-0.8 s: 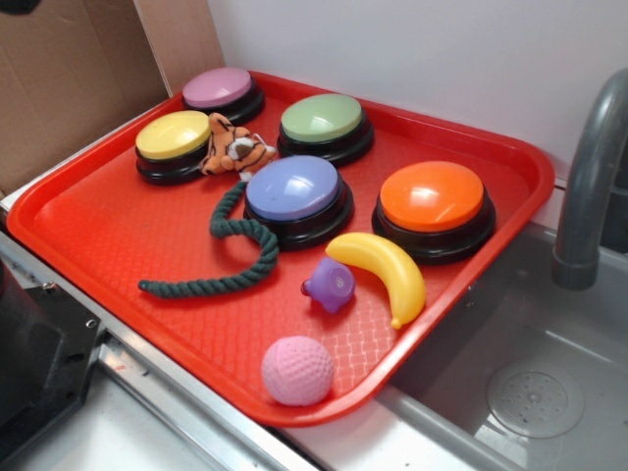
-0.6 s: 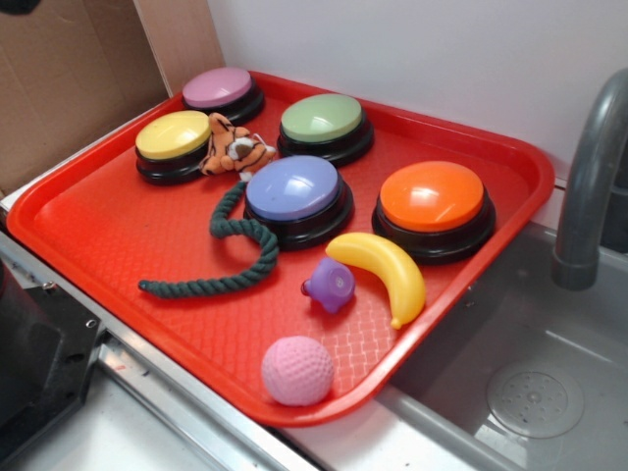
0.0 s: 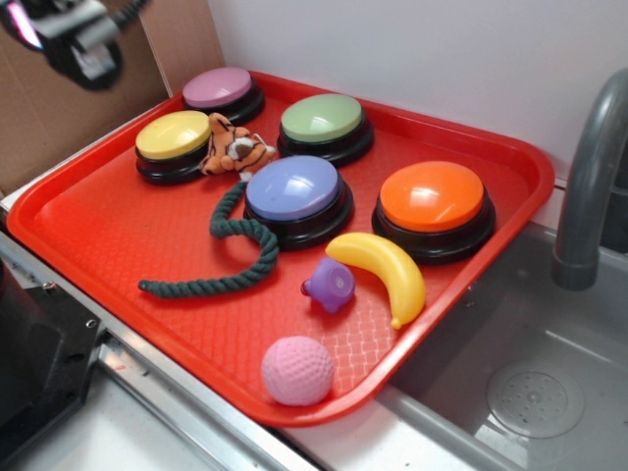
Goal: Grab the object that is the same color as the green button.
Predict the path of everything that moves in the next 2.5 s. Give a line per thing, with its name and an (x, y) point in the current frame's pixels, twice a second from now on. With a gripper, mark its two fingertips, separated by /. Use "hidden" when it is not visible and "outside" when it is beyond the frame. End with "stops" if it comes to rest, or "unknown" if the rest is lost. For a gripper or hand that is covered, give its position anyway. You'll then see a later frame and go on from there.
dark green rope: (230, 254) (230, 254) (230, 254) (228, 259) (224, 261) (200, 239)
robot's right gripper: (58, 46)/(104, 72) (173, 145)/(218, 187) (202, 243)/(248, 286) (220, 280)/(255, 314) (235, 287)/(253, 303) (221, 257)/(235, 267)

